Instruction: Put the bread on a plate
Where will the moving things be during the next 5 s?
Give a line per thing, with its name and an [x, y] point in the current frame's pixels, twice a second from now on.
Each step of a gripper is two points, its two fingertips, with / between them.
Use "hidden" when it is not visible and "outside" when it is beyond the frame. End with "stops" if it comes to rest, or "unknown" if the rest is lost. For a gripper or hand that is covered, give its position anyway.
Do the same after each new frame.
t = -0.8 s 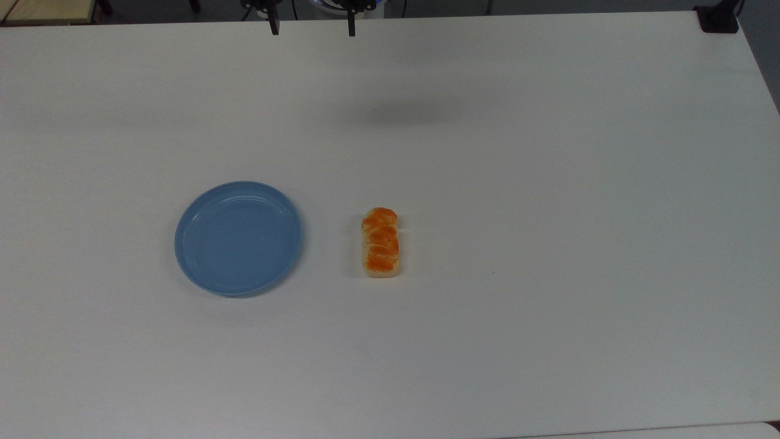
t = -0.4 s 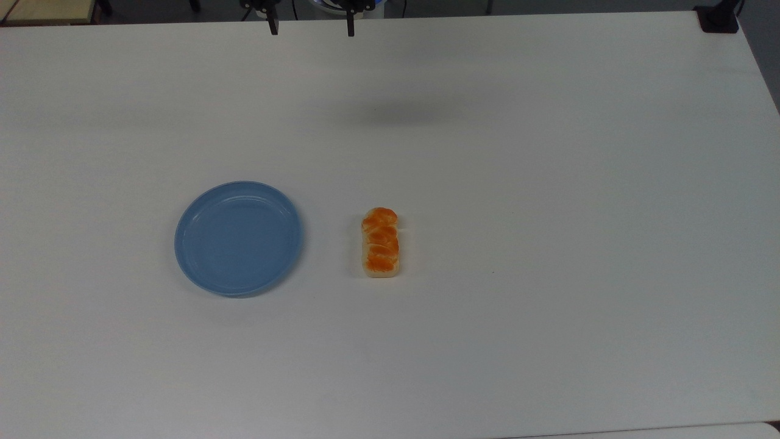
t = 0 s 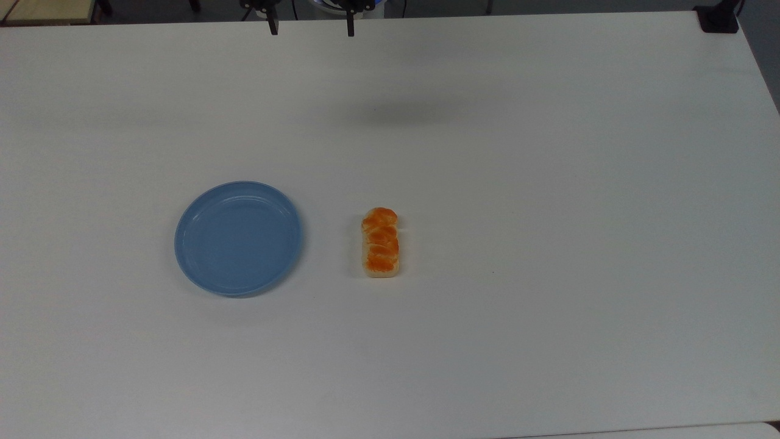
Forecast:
golden bread loaf: [380, 243] [380, 243] [380, 243] [380, 243] [380, 243] [380, 243] [380, 247] [332, 241] [251, 229] [226, 229] [227, 229]
gripper: [278, 29]/[347, 31] [282, 40]/[350, 41] [288, 75]/[355, 76] [336, 164]/[397, 164] [366, 227]/[421, 229] [353, 239]/[406, 242] [369, 247]/[398, 248] [329, 241]/[360, 241] [209, 228]/[241, 226] [212, 232]/[247, 228] [200, 222]/[259, 216]

